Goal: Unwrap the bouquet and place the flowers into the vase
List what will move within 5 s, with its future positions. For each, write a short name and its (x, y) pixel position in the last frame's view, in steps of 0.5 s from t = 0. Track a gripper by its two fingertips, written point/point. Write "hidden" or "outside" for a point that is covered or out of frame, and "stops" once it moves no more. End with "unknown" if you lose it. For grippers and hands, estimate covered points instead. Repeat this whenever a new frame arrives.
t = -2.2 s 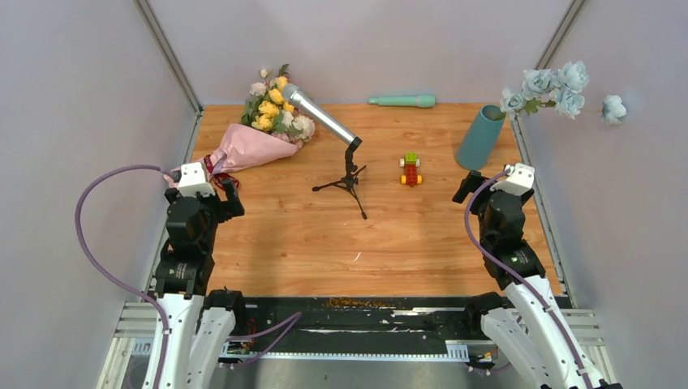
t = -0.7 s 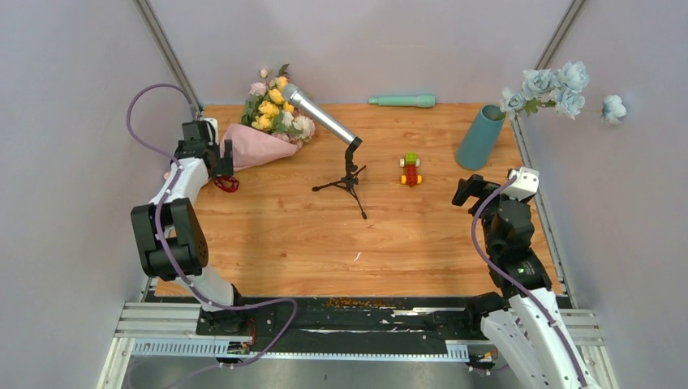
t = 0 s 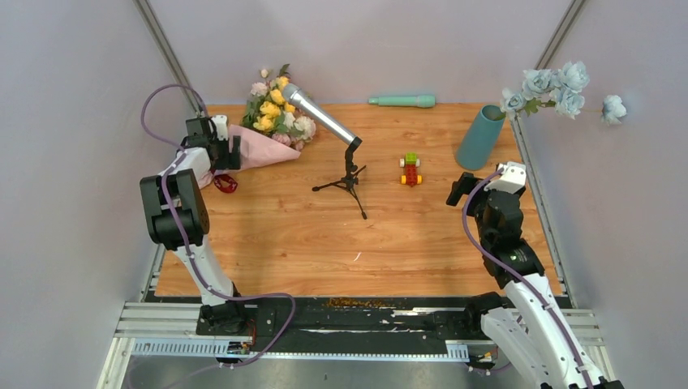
bouquet in pink wrapping paper: (258, 131) (263, 133) (269, 134) (273, 136) (273, 136) (280, 146) (287, 156) (290, 161) stops
dark red ribbon: (222, 179) (227, 179) (232, 178) (236, 177) (236, 178) (257, 191) (279, 204) (291, 211) stops
robot's left gripper: (215, 164)/(239, 164) (240, 160)/(260, 162) (226, 153)/(250, 155) (216, 143)/(239, 143) (226, 153)/(247, 149) (233, 174)/(252, 164) (261, 198)/(280, 188) (250, 195)/(275, 188) (266, 202)/(292, 199) (267, 196)/(295, 199) (267, 193)/(294, 198)
robot's right gripper: (455, 183)/(489, 191) (454, 183)/(488, 191) (452, 183)/(486, 191) (448, 186)/(482, 192) (447, 186)/(481, 192) (445, 186)/(478, 190) (442, 187)/(475, 191) (434, 189)/(466, 191) (418, 196)/(447, 193) (415, 204)/(442, 201) (414, 206)/(442, 203)

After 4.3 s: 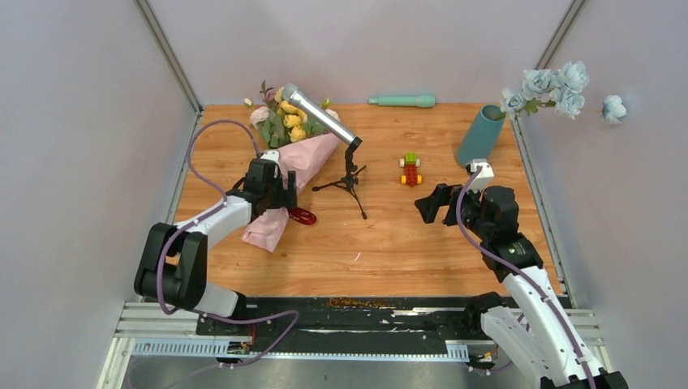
bouquet in pink wrapping paper: (290, 161) (290, 161) (290, 161) (289, 162) (284, 165) (278, 171) (276, 175) (273, 174) (262, 174) (247, 169) (237, 159)
dark red ribbon: (292, 212) (292, 212) (292, 212) (293, 213) (293, 219) (291, 223) (292, 228) (293, 233) (290, 233) (284, 226) (281, 221)
robot's left gripper: (268, 199)/(295, 198) (265, 195)/(293, 199) (268, 193)/(295, 198) (274, 197)/(291, 199) (274, 202)/(287, 203) (262, 207)/(272, 204) (268, 213)/(275, 210) (268, 217)/(272, 214) (268, 222)/(271, 219) (259, 218)/(262, 215) (255, 212)/(258, 210)
robot's right gripper: (416, 202)/(443, 198) (414, 206)/(442, 203) (414, 206)/(442, 203) (415, 206)/(442, 203) (415, 206)/(442, 203) (406, 212)/(430, 206) (339, 229)/(358, 216) (287, 221)/(308, 212) (265, 215)/(285, 209) (250, 209)/(267, 205) (242, 208)/(256, 203)

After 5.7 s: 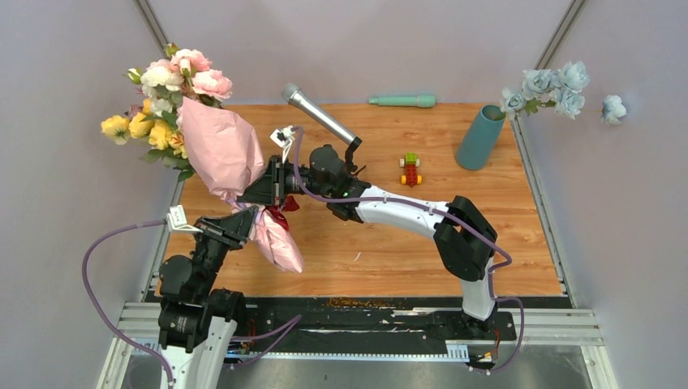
bouquet in pink wrapping paper: (201, 141) (212, 141) (233, 155) (254, 170) (258, 181) (257, 189) stops
dark red ribbon: (279, 211) (292, 216) (296, 218) (300, 220) (297, 223) (293, 227) stops
robot's left gripper: (254, 207)/(257, 205) (262, 214)/(273, 213) (239, 221)/(267, 224) (217, 219)/(248, 212) (206, 228)/(237, 217) (200, 229)/(229, 217) (225, 224)/(252, 214) (251, 224)/(274, 213) (254, 223)/(274, 211) (260, 217)/(267, 213) (267, 210)/(267, 210)
robot's right gripper: (239, 196)/(240, 196) (251, 197)/(253, 195) (280, 186)/(284, 183) (286, 201)/(290, 198) (286, 215)/(289, 213) (268, 219)/(284, 208) (274, 213)/(299, 195) (308, 235)/(328, 222) (304, 242)/(320, 232) (302, 242)/(311, 236) (302, 237)/(302, 236)

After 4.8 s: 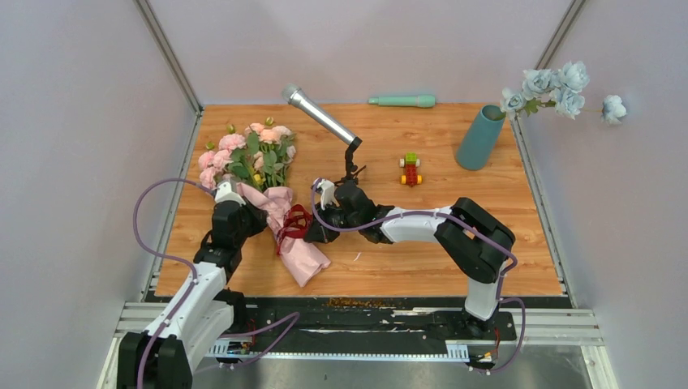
dark red ribbon: (294, 226) (287, 227) (276, 234) (281, 231) (286, 227) (292, 224) stops
robot's left gripper: (265, 212)/(265, 212) (262, 207)/(269, 204) (234, 206)/(256, 198) (236, 215)/(261, 208) (262, 221)/(281, 220) (292, 235)/(308, 238) (279, 234)/(296, 235) (265, 239)/(285, 238) (252, 236)/(275, 232) (273, 231)/(292, 231) (273, 247)/(288, 247)
robot's right gripper: (304, 238)/(305, 238) (282, 236)/(283, 235) (265, 251)/(268, 247) (267, 263)/(275, 246) (303, 236)/(315, 221) (337, 224)/(350, 215) (345, 219)/(359, 211) stops

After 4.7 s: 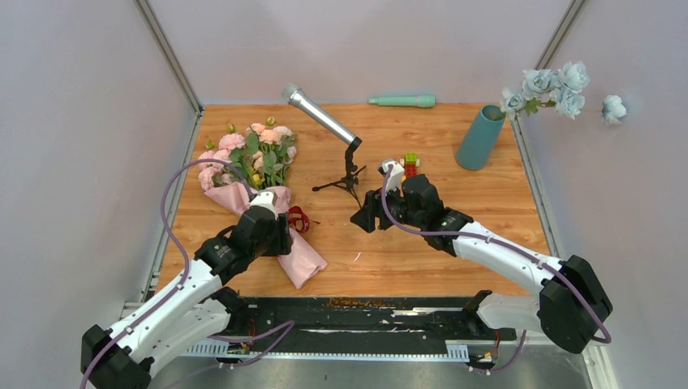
robot's left gripper: (273, 240)/(292, 240) (272, 248)/(285, 247) (275, 243)/(282, 243) (277, 245)/(277, 245) (277, 245)/(277, 245) (278, 245)/(278, 245) (278, 245)/(278, 245) (279, 243)/(279, 243) (276, 240)/(276, 240) stops
robot's right gripper: (351, 219)/(365, 211) (348, 222)/(361, 216) (339, 230)/(351, 221) (326, 234)/(336, 223) (319, 232)/(328, 221) (316, 229)/(323, 218) (313, 220)/(314, 219) (318, 219)/(319, 218) (325, 218)/(325, 217) (328, 217)/(328, 216) (332, 215)/(333, 214)

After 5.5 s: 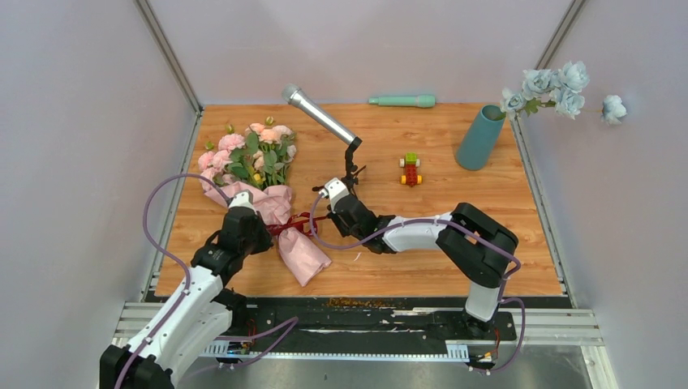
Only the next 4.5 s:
robot's left gripper: (270, 236)/(270, 236) (265, 233)/(265, 233) (259, 222)/(259, 222) (252, 215)/(252, 215) (238, 210)/(238, 210) (223, 211)/(223, 211) (209, 213)/(209, 213) (190, 216)/(190, 216) (163, 218)/(163, 218) (150, 216)/(187, 204)
robot's right gripper: (338, 217)/(339, 217) (346, 215)/(347, 214) (353, 212)/(354, 212) (363, 207)/(364, 206) (377, 201)/(378, 201) (388, 199)/(389, 199) (399, 197)/(400, 197) (413, 194)/(413, 194) (423, 195)/(428, 195) (406, 193)/(429, 194)

